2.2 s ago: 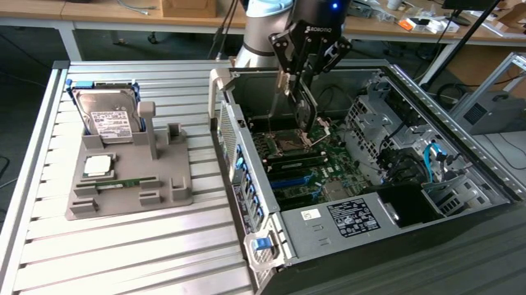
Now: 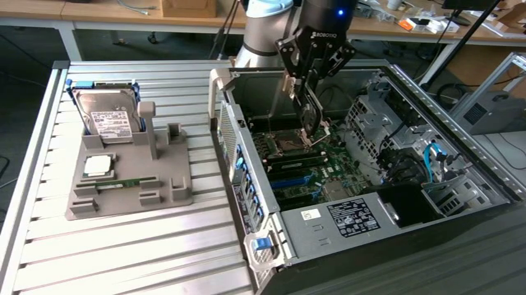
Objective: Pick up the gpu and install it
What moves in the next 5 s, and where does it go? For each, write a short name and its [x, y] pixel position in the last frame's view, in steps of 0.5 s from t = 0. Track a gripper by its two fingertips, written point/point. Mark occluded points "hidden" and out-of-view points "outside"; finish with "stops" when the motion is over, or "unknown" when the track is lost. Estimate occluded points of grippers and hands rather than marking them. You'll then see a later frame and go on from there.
graphics card: [305, 103] [306, 104] [307, 105] [309, 106] [310, 107] [311, 107] [313, 108] [314, 109] stops
gripper: [307, 93]/[299, 93] [309, 94]/[300, 94] [310, 95]/[301, 95] [311, 96]/[302, 96] [312, 97]/[304, 97] [314, 98]/[305, 98] [315, 99]/[306, 99] [316, 99]/[307, 99] stops

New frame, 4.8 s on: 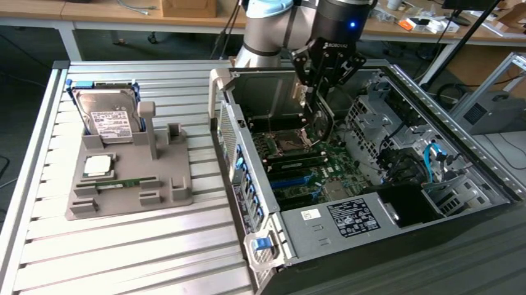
graphics card: [317, 110] [318, 110] [319, 111] [320, 112] [321, 112] [322, 113] [323, 113] stops
gripper: [318, 101]/[310, 101] [320, 102]/[311, 102] [320, 102]/[312, 103] [322, 103]/[313, 103] [323, 104]/[314, 104] [324, 104]/[315, 105] [325, 105]/[316, 106] [326, 106]/[317, 106] [327, 107]/[319, 107] stops

